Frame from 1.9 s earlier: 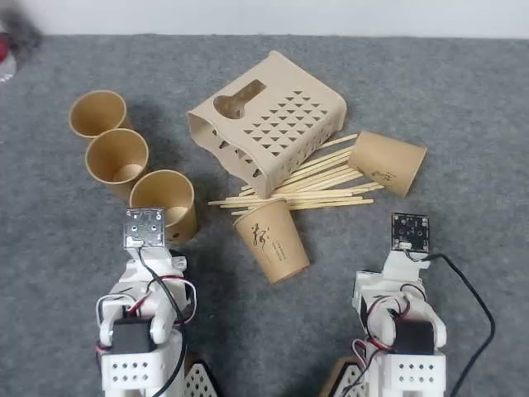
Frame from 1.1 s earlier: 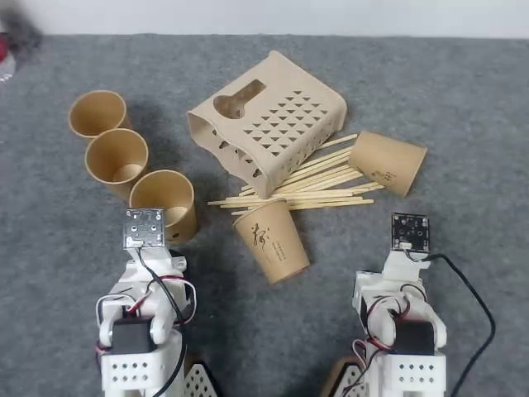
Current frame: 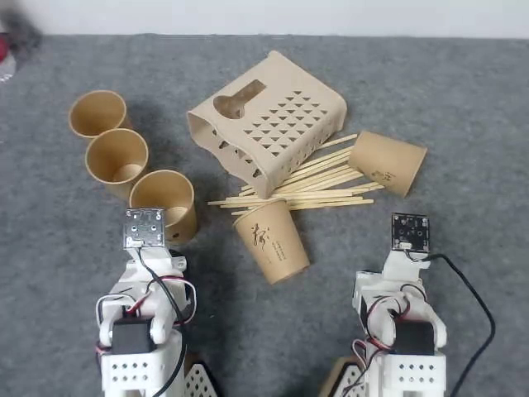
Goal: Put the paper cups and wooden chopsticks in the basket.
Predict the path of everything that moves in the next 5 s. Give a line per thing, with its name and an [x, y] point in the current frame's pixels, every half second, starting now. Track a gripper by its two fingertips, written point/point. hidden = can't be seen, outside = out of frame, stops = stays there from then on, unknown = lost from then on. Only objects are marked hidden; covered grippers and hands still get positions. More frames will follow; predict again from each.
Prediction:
left gripper: [152, 243]/[159, 243] [152, 243]/[159, 243] [152, 243]/[159, 243] [152, 243]/[159, 243] [152, 243]/[159, 243] [152, 243]/[159, 243] [152, 243]/[159, 243] [152, 243]/[159, 243] [151, 234]/[158, 234] [150, 225]/[156, 225] [144, 212]/[151, 212]

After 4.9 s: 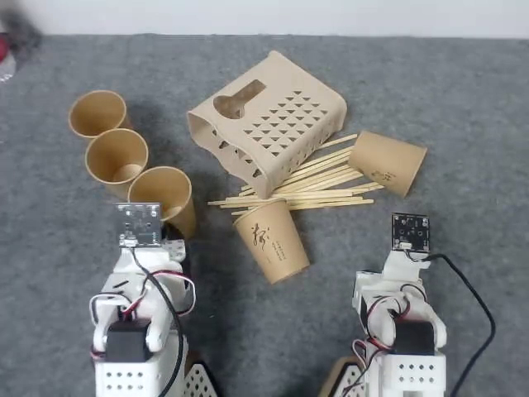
left gripper: [149, 218]/[155, 218] [126, 184]/[133, 184] [101, 201]/[133, 198] [91, 212]/[145, 203] [95, 193]/[145, 184] [99, 175]/[146, 165] [79, 194]/[121, 176] [68, 203]/[102, 179] [73, 205]/[106, 182] stops
right gripper: [387, 275]/[393, 275] [387, 275]/[393, 275] [379, 234]/[385, 234] [396, 218]/[401, 218] [402, 208]/[412, 206] [408, 198]/[422, 194] [326, 112]/[369, 83] [201, 126]/[236, 93] [209, 134]/[236, 105] [210, 137]/[235, 110] [210, 138]/[233, 111]

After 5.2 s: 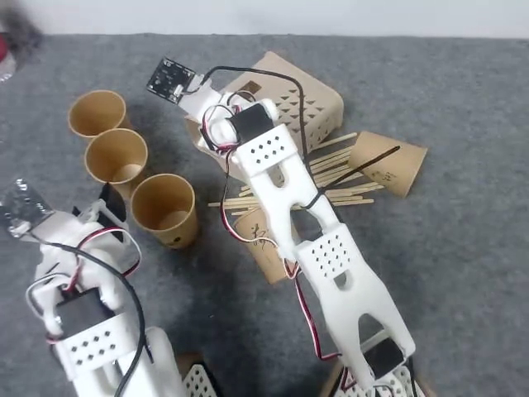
beige plastic basket: [264, 123] [265, 139] [266, 142] [264, 134] [304, 121] [373, 106] [475, 155] [513, 215] stops
brown paper cup: [120, 163] [120, 163] [120, 163] [120, 163] [111, 183] [96, 215] [95, 231] hidden hidden [98, 227] [98, 227]
left gripper: [75, 206]/[108, 183] [75, 206]/[108, 183] [71, 208]/[104, 183] [68, 208]/[101, 183] [71, 207]/[104, 183] [75, 206]/[108, 182] [76, 206]/[109, 182] [78, 206]/[111, 182] [82, 205]/[115, 182] stops
right gripper: [210, 138]/[233, 112] [215, 148]/[227, 130] [218, 147]/[224, 137] [225, 141]/[231, 134] [280, 113]/[286, 108] [366, 71]/[374, 68] [478, 70]/[486, 69] outside outside outside [475, 136]/[512, 141]

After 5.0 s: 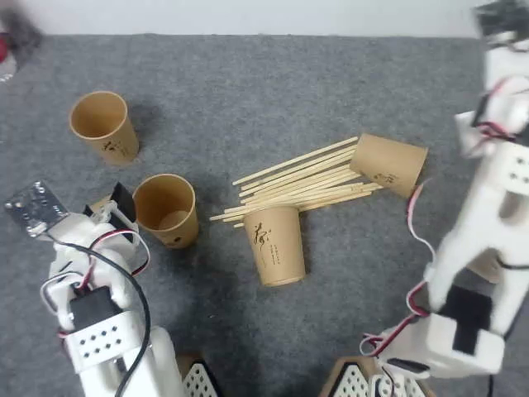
brown paper cup: [388, 165] [388, 165] [388, 165] [394, 148] [399, 132] [457, 87] hidden hidden hidden hidden hidden
right gripper: [475, 136]/[512, 141] [438, 152]/[468, 156] [401, 168]/[424, 172] [402, 155]/[419, 158] [402, 143]/[414, 145] [468, 102]/[478, 104] outside outside outside outside outside

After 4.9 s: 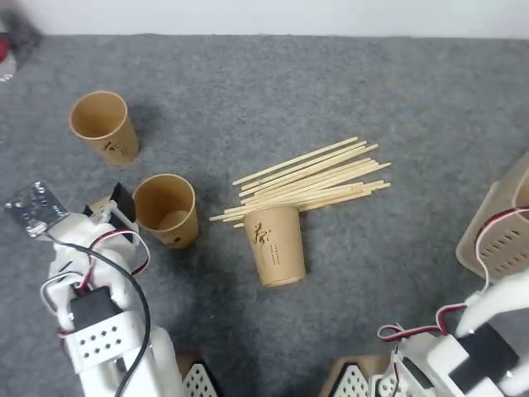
beige plastic basket: [514, 213] [514, 213] [514, 213] [514, 213] [514, 213] [514, 213] [514, 211] [508, 204] [494, 194] [479, 184] [460, 175]
right gripper: outside outside outside outside outside outside outside outside outside [468, 121]/[476, 122] [457, 117]/[465, 118]

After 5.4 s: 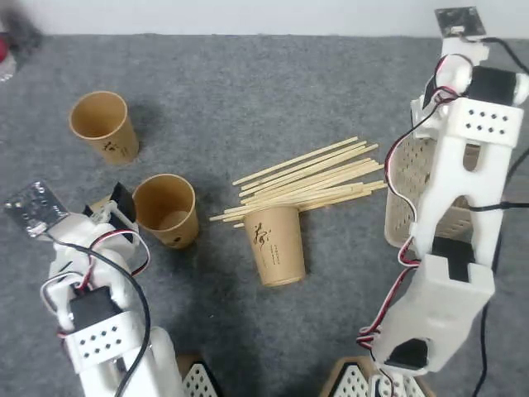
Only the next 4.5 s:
brown paper cup: [275, 245] [275, 245] [275, 245] [275, 246] [276, 248] [276, 250] [311, 150] [484, 83] [470, 103] [459, 119]
right gripper: [443, 111]/[451, 112] [380, 148]/[386, 139] [317, 186]/[322, 165] [278, 211]/[281, 186] [276, 218]/[275, 201] [273, 224]/[270, 215] [326, 151]/[325, 141] [491, 111]/[498, 115] [482, 122]/[488, 120] [472, 132]/[482, 123]

